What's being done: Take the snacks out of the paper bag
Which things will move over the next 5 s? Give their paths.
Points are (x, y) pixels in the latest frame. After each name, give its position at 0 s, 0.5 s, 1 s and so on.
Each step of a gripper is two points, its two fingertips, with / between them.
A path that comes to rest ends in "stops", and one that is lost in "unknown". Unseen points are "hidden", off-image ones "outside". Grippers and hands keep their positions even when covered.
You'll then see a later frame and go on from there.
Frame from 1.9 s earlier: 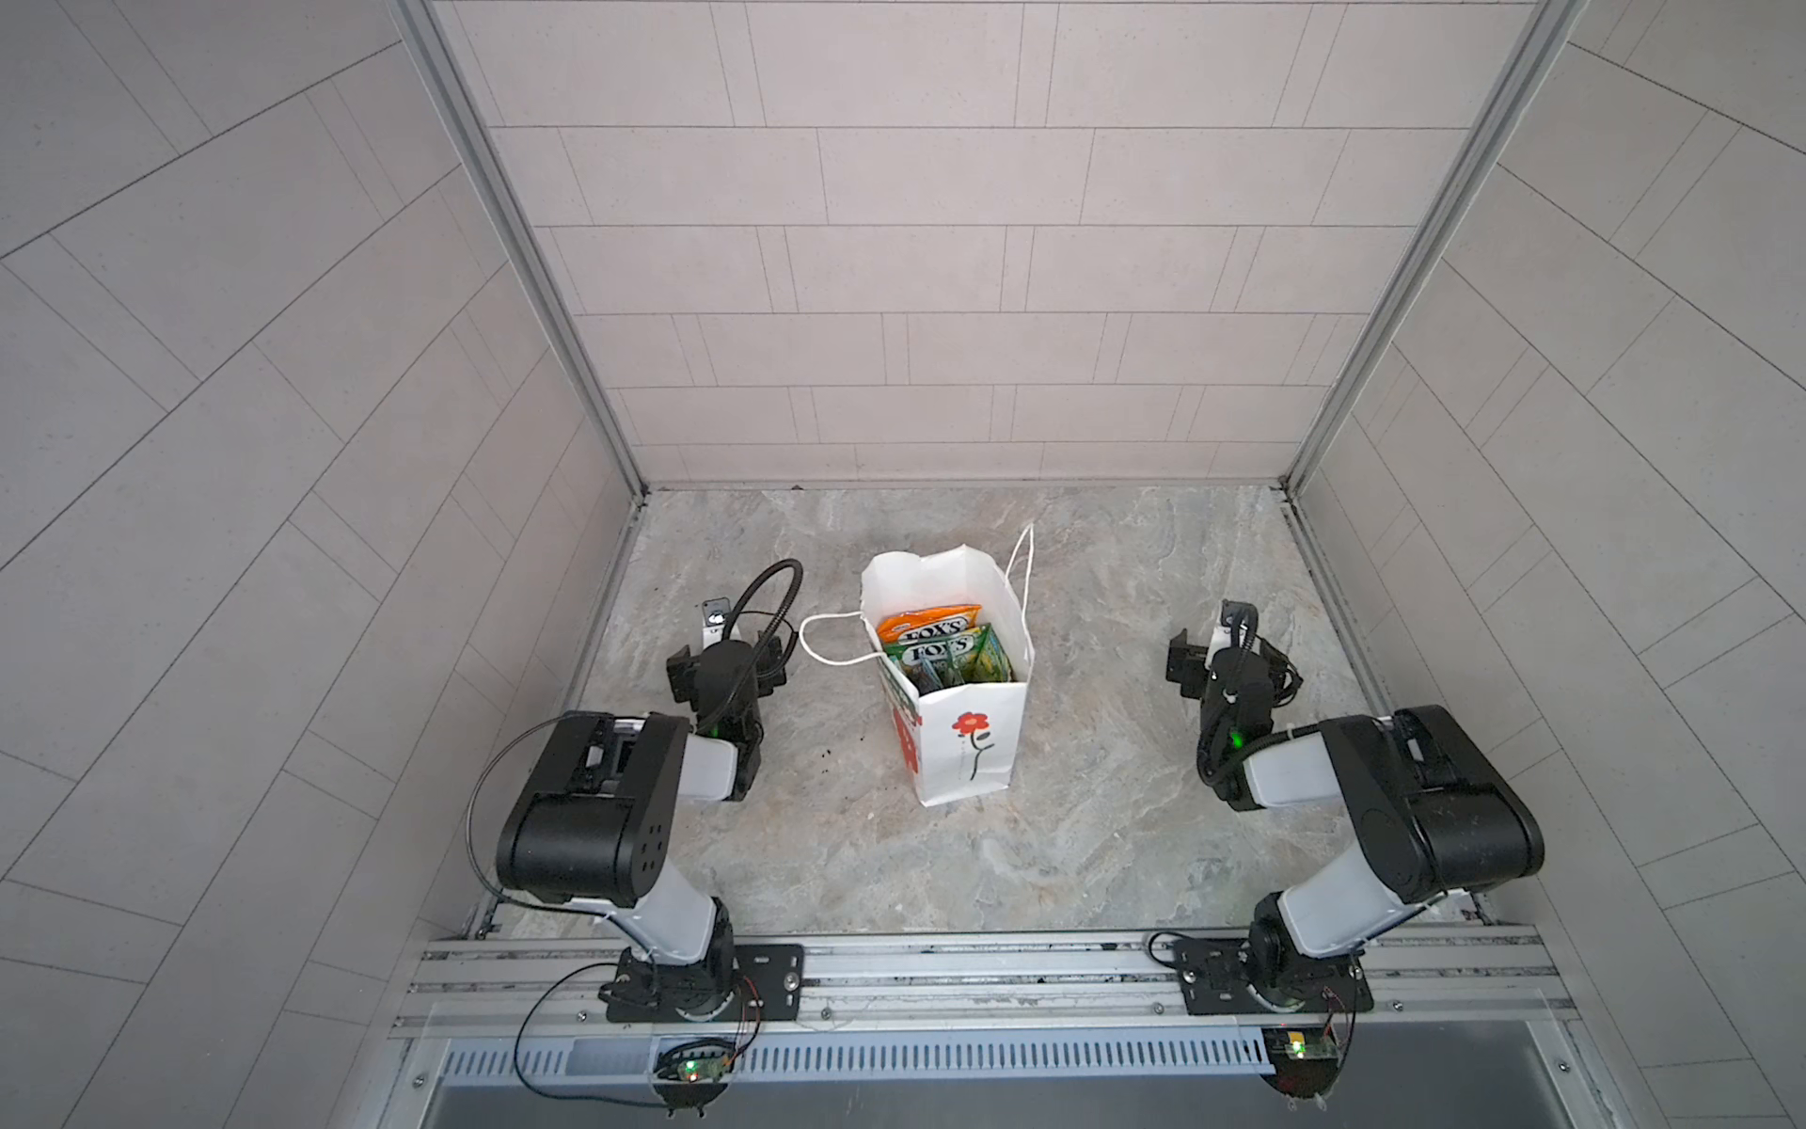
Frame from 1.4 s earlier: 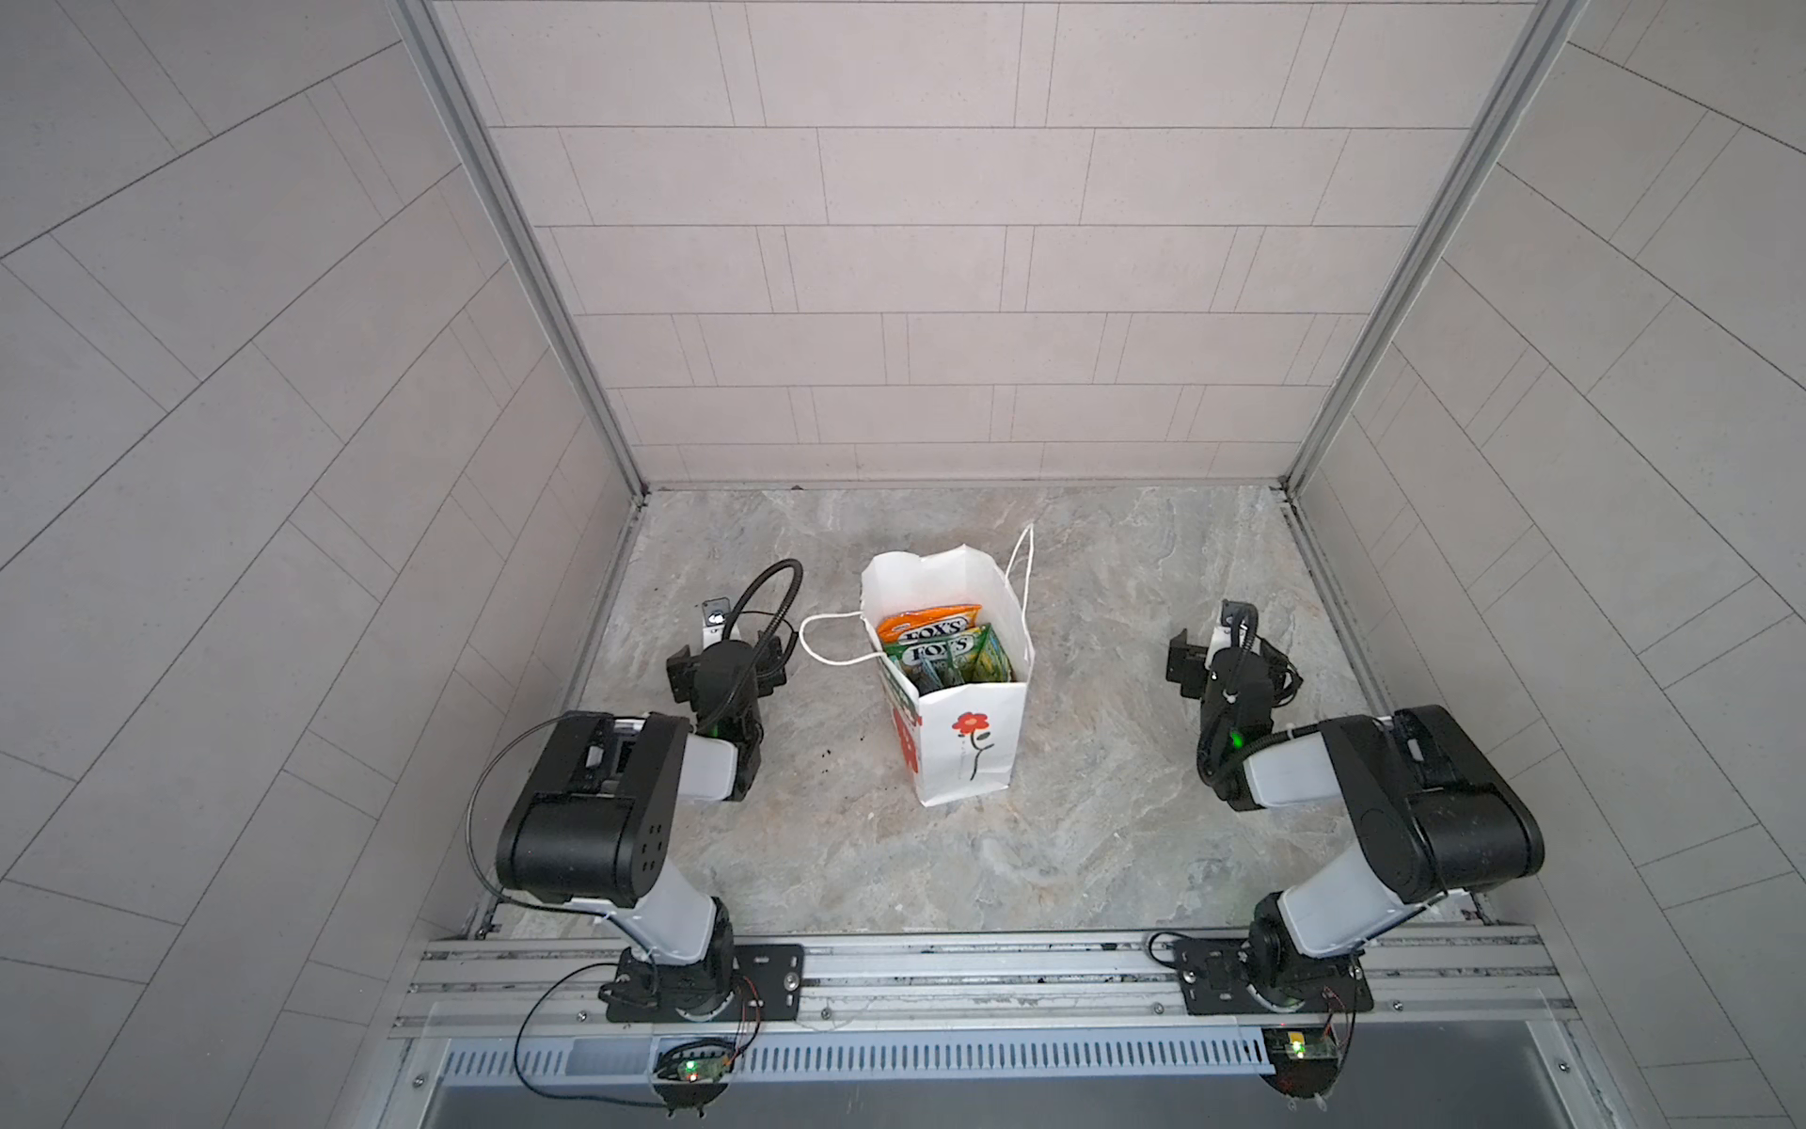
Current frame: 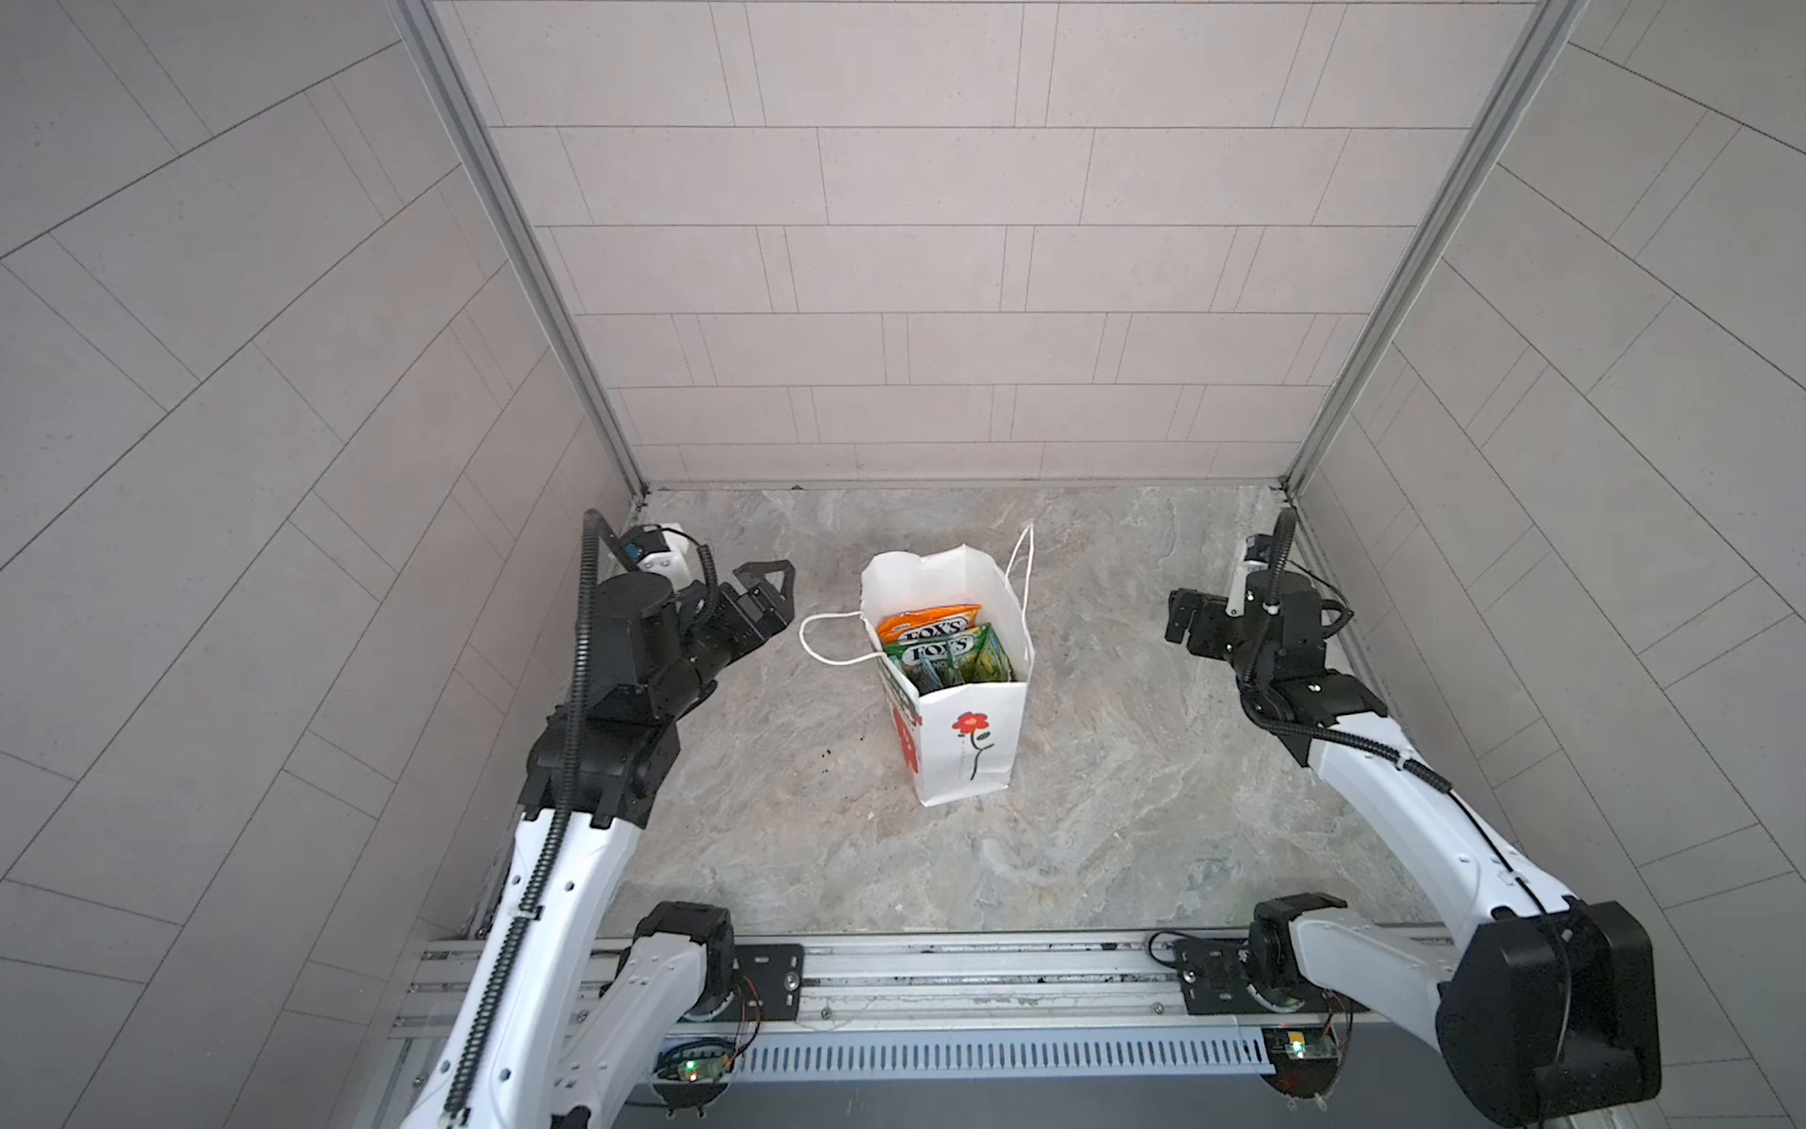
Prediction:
white paper bag with flower print: (951, 675) (951, 675) (951, 675) (953, 673) (943, 650) (922, 608) (903, 567) (915, 577) (936, 596) (952, 621) (957, 636)
green and yellow Fox's candy packet: (940, 663) (940, 663) (941, 663) (946, 662) (941, 638) (927, 593) (911, 552) (924, 567) (939, 597) (949, 620) (951, 628)
orange and pink Fox's candy packet: (931, 641) (931, 641) (933, 641) (937, 639) (941, 618) (937, 577) (927, 538) (941, 553) (960, 583) (971, 606) (974, 614)
green snack packet: (976, 663) (976, 663) (976, 663) (978, 662) (958, 647) (924, 610) (903, 563) (917, 580) (937, 616) (952, 646) (957, 657)
left gripper: (799, 564)/(787, 607) (839, 596)/(830, 625) (846, 602)/(839, 615) (862, 572)/(858, 581) (888, 524)/(885, 532) (905, 475)/(902, 484) (913, 443)/(911, 452) (934, 478)/(931, 487) (969, 528)/(964, 536) (998, 553)/(993, 561) (1007, 554)/(1002, 563)
right gripper: (1171, 593)/(1168, 635) (1162, 608)/(1164, 650) (1148, 619)/(1153, 660) (1081, 658)/(1092, 697) (1009, 686)/(1026, 722) (959, 676)/(978, 710) (945, 648)/(961, 682) (1033, 633)/(1047, 669) (1076, 614)/(1093, 654) (1080, 600)/(1107, 647) (1032, 626)/(1075, 672)

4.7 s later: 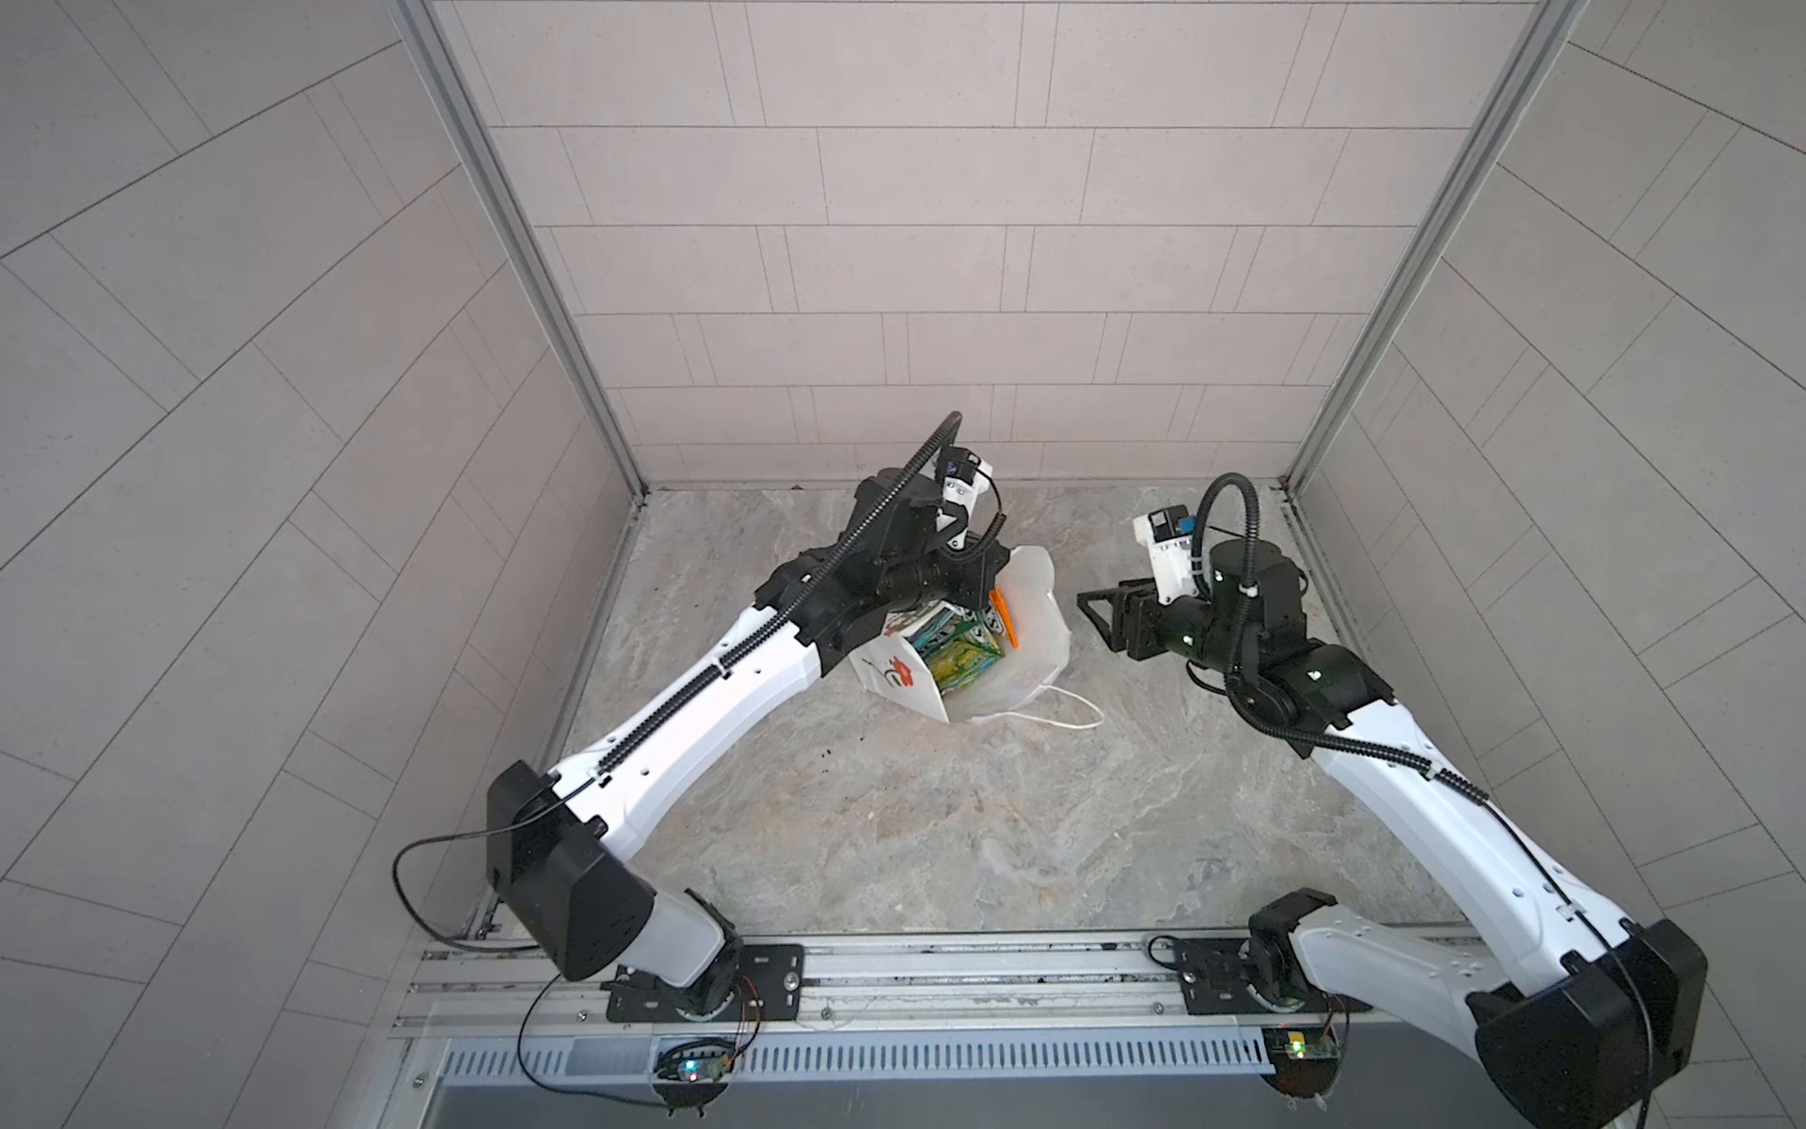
green and yellow Fox's candy packet: (951, 627) (951, 629) (951, 632) (951, 632) (951, 632) (951, 632) (951, 629) (951, 629) (976, 615) (1019, 598) (1073, 571)
right gripper: (1078, 596)/(1109, 646) (1002, 646)/(1053, 689) (979, 669)/(1021, 703) (971, 653)/(1003, 693) (965, 640)/(987, 684) (964, 631)/(980, 667) (959, 627)/(970, 651) (959, 632)/(965, 641) (996, 621)/(1002, 629) (1056, 604)/(1061, 612) (1112, 572)/(1115, 583)

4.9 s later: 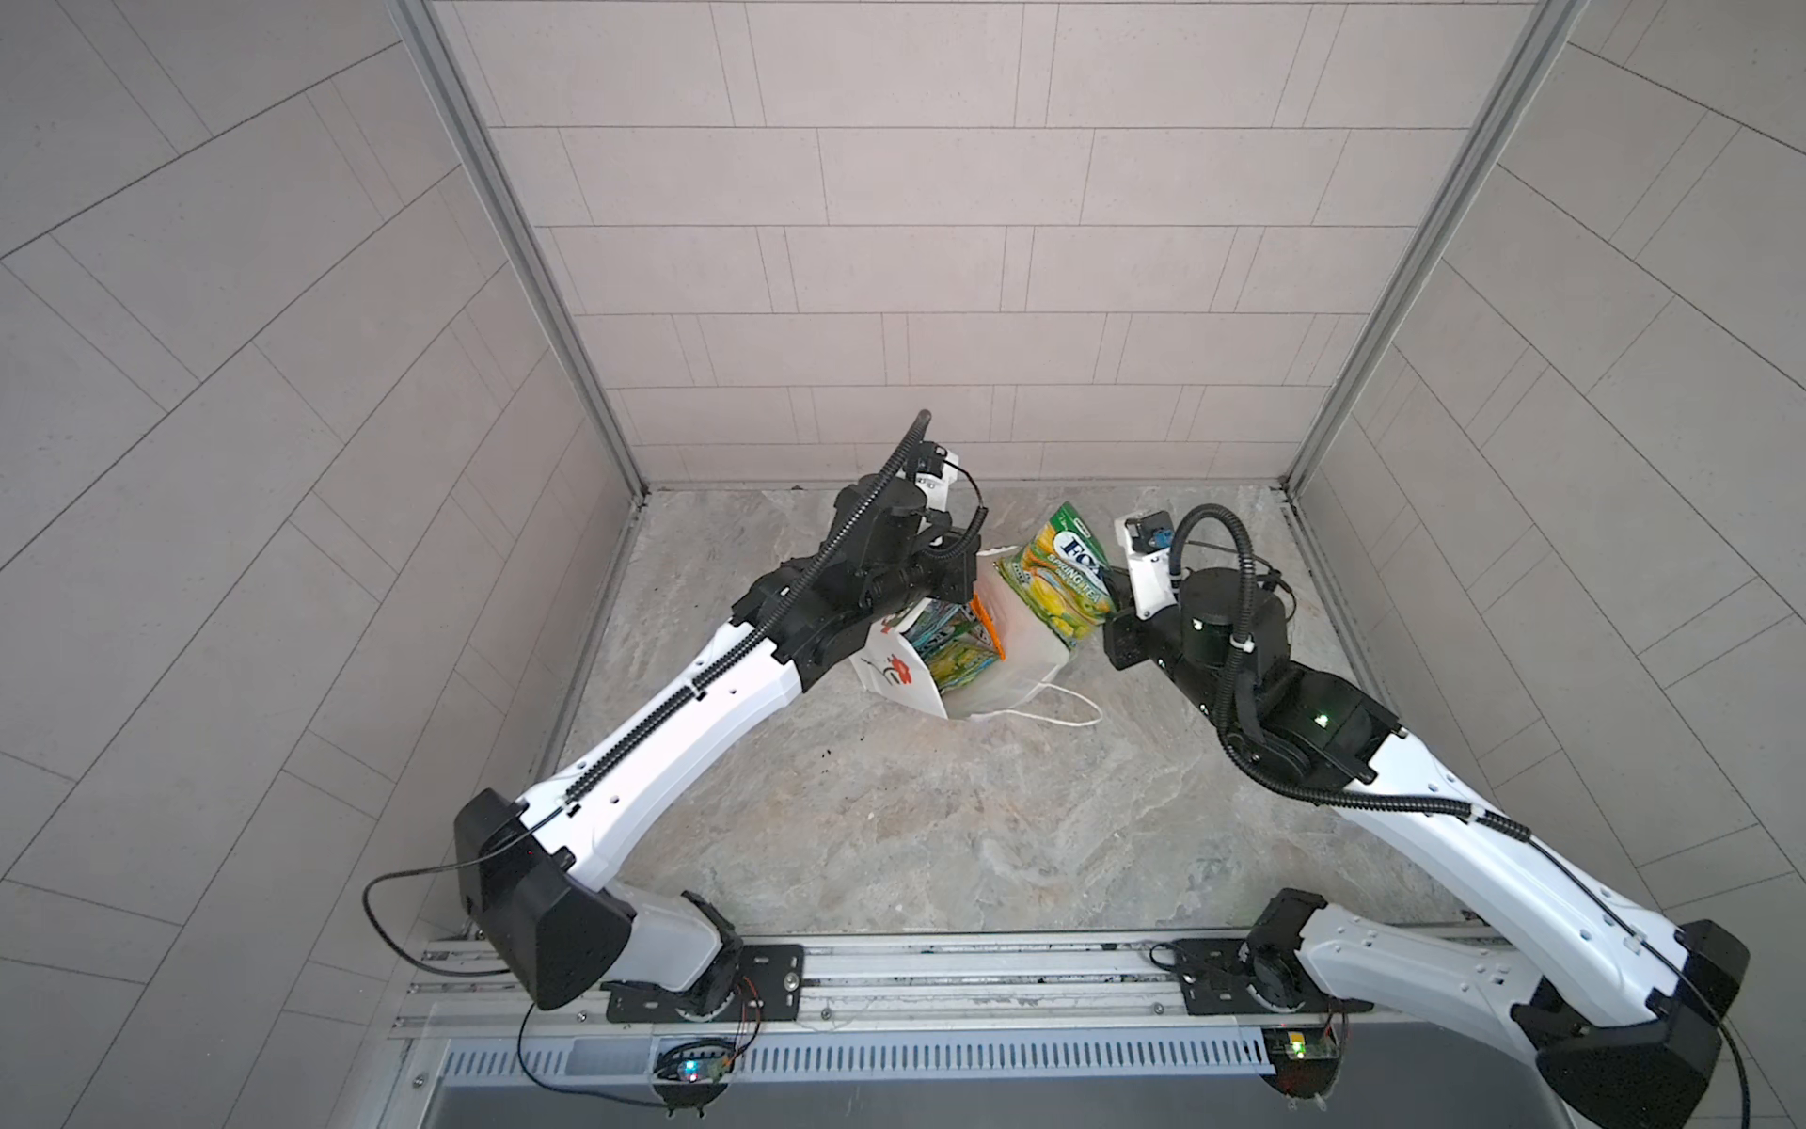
green and yellow Fox's candy packet: (1064, 576) (1129, 543) (1137, 569) (1103, 583) (1088, 577) (1089, 578) (1094, 583) stops
right gripper: (1103, 576)/(1106, 587) (1168, 546)/(1171, 557) (1163, 565)/(1163, 576) (1117, 568)/(1119, 577) (1108, 565)/(1111, 574) (1120, 567)/(1123, 577) (1134, 566)/(1137, 583) (1135, 567)/(1145, 595) (1091, 581)/(1122, 626) (1007, 641)/(1055, 683) (974, 669)/(1019, 706)

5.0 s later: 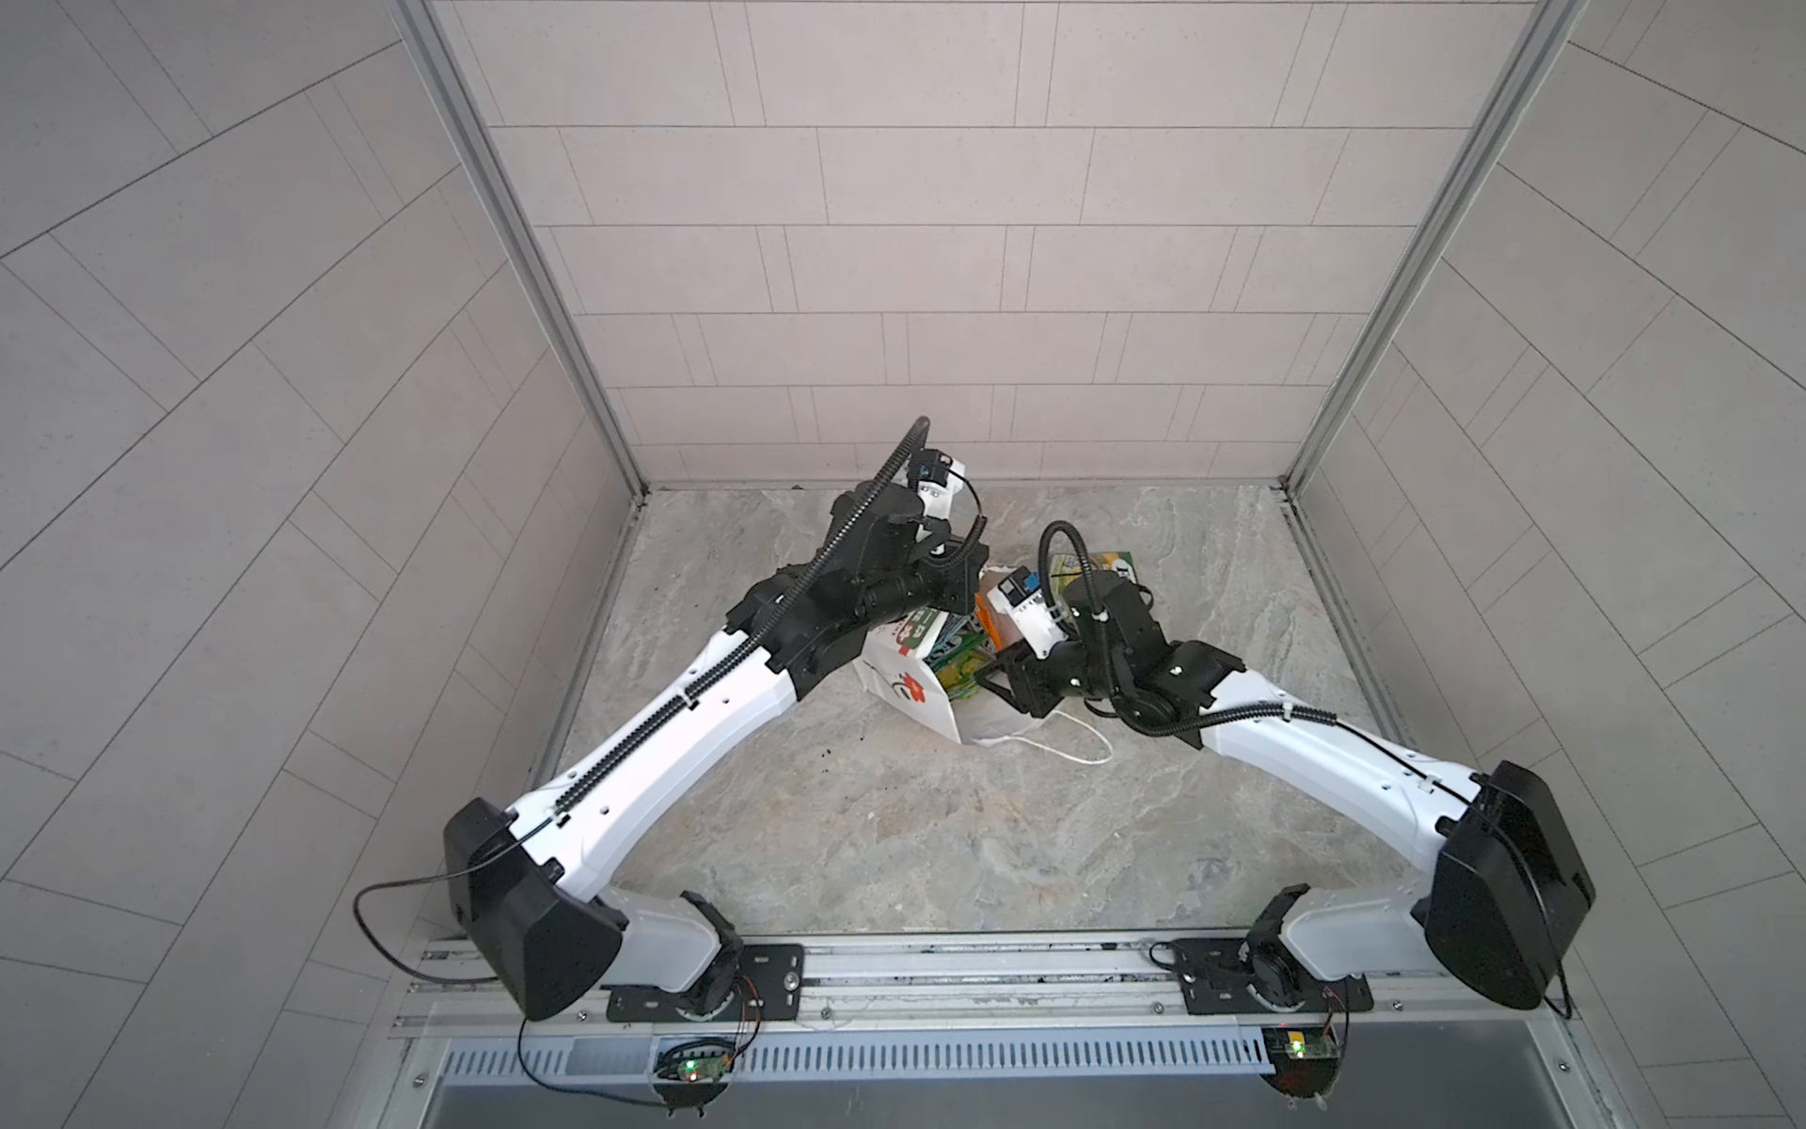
orange and pink Fox's candy packet: (962, 629) (962, 629) (962, 629) (959, 624) (960, 617) (972, 611) (999, 604) (1033, 597) (1082, 568) (1146, 534) (1196, 545)
right gripper: (974, 669)/(1019, 706) (971, 648)/(990, 688) (971, 632)/(990, 672) (965, 621)/(979, 652) (966, 620)/(971, 630) (989, 614)/(994, 623) (1024, 611)/(1030, 619) (1069, 596)/(1072, 607) (1120, 554)/(1123, 566) (1190, 531)/(1193, 543) (1224, 543)/(1224, 554)

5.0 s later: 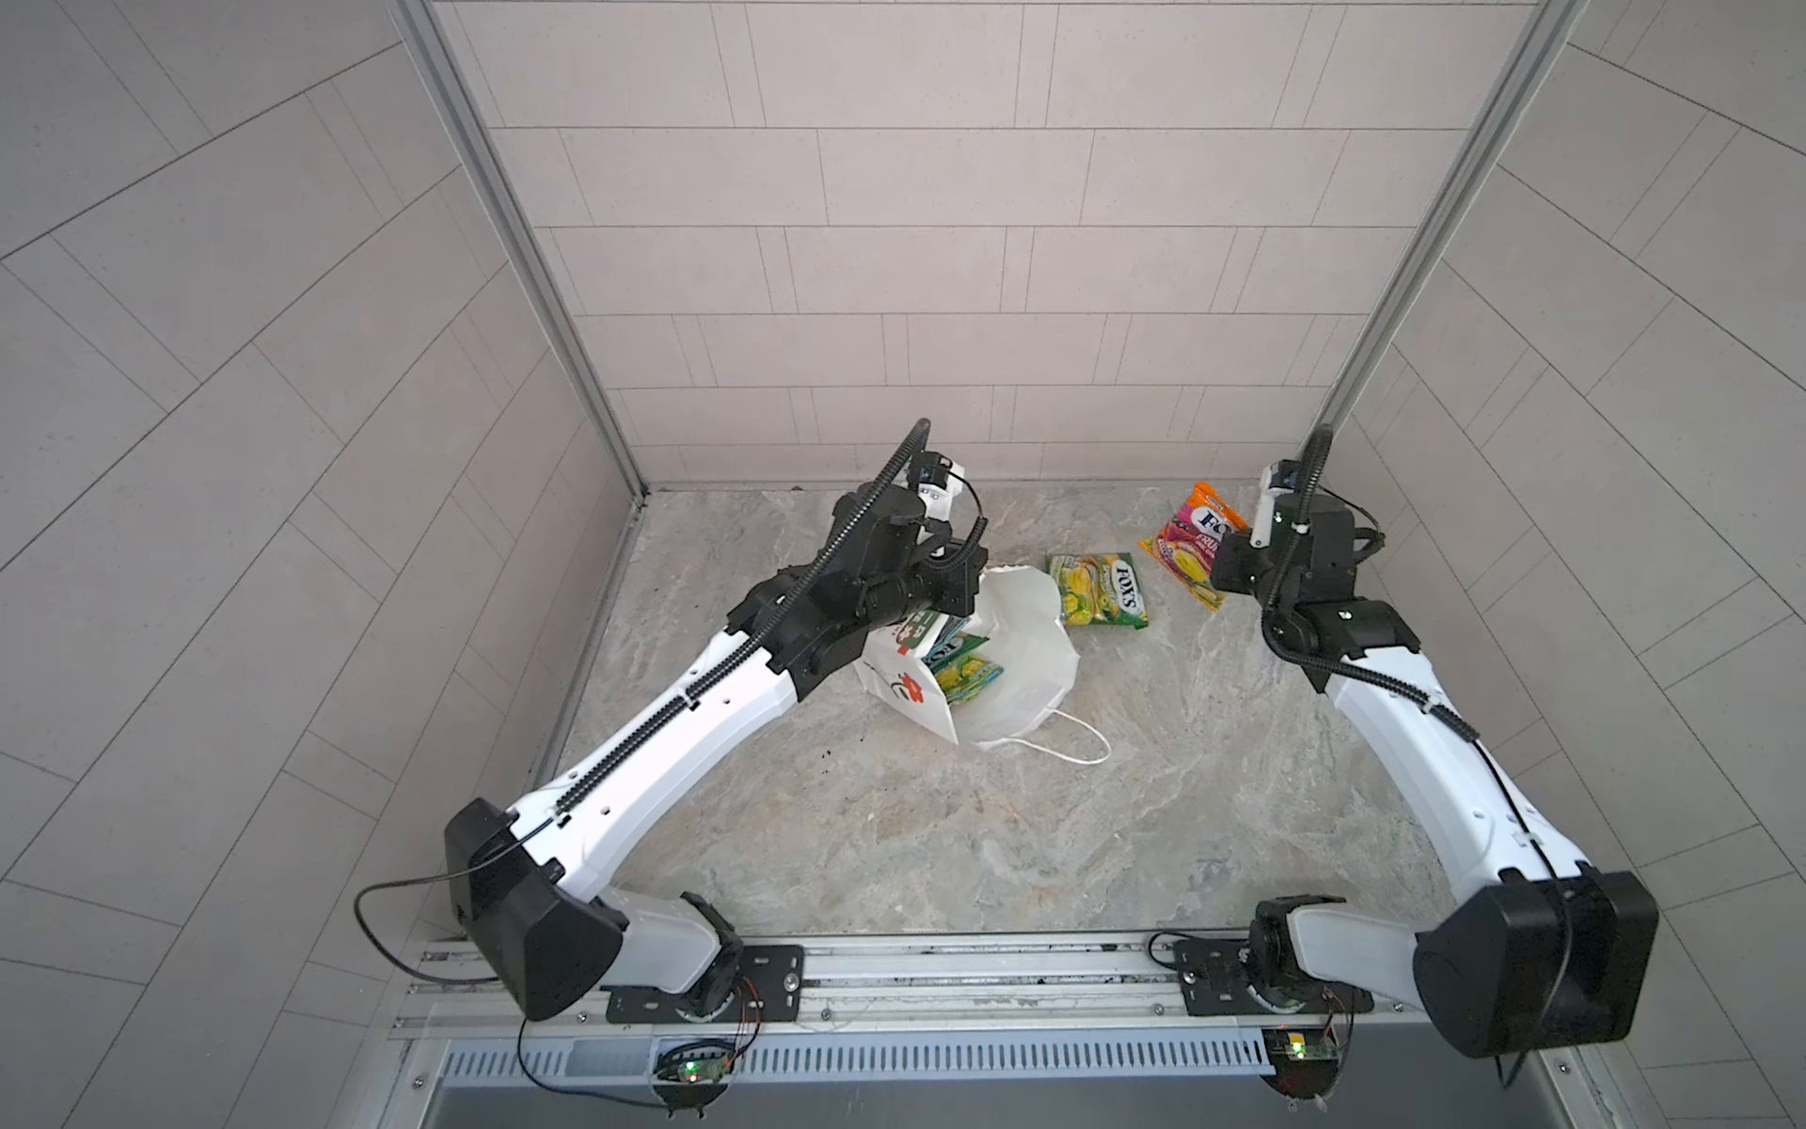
orange and pink Fox's candy packet: (1196, 545) (1186, 555) (1208, 576) (1186, 581) (1194, 584) stops
right gripper: (1225, 542)/(1225, 553) (1210, 552)/(1210, 563) (1213, 567)/(1213, 579) (1208, 578)/(1208, 589) (1216, 581)/(1216, 593) (1225, 573)/(1222, 598) (1228, 579)/(1225, 604) (1148, 596)/(1165, 621) (1053, 624)/(1075, 649) (981, 669)/(1006, 692) (955, 664)/(978, 690)

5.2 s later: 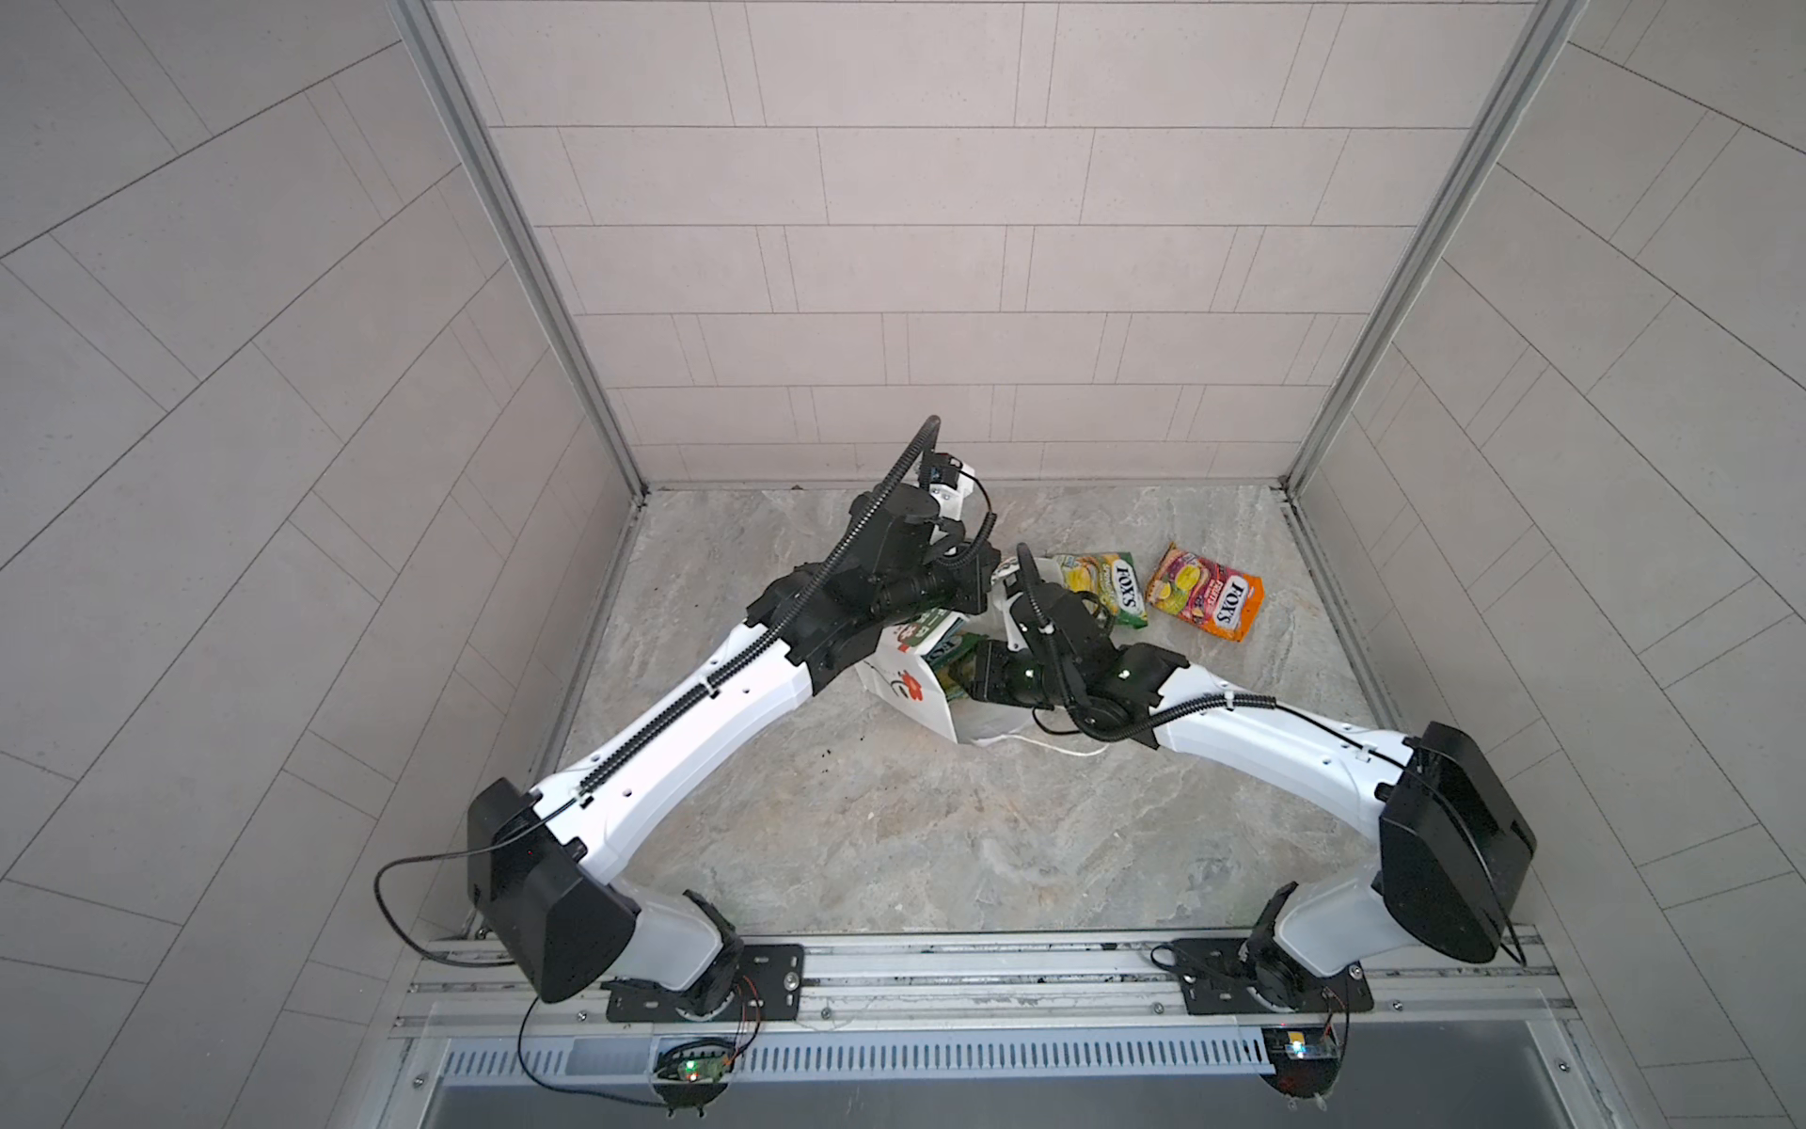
green snack packet: (954, 660) (957, 666) (953, 663) (951, 658) (959, 666) (976, 666) (990, 666) (1007, 650) (1045, 607) (1106, 588) (1163, 590)
left gripper: (999, 553)/(993, 562) (999, 556)/(993, 564) (999, 556)/(993, 564) (999, 556)/(993, 564) (999, 556)/(993, 564) (993, 556)/(988, 565) (993, 559)/(988, 567) (991, 564)/(985, 572) (985, 570)/(980, 578) (976, 575)/(970, 584) (968, 579)/(962, 587)
right gripper: (945, 660)/(968, 689) (943, 660)/(962, 689) (934, 657)/(953, 684) (934, 655)/(944, 671) (945, 658)/(951, 666) (971, 648)/(976, 657) (990, 641)/(996, 649) (1019, 612)/(1024, 621) (1057, 574)/(1063, 583) (1116, 560)/(1122, 568) (1171, 564)/(1177, 573)

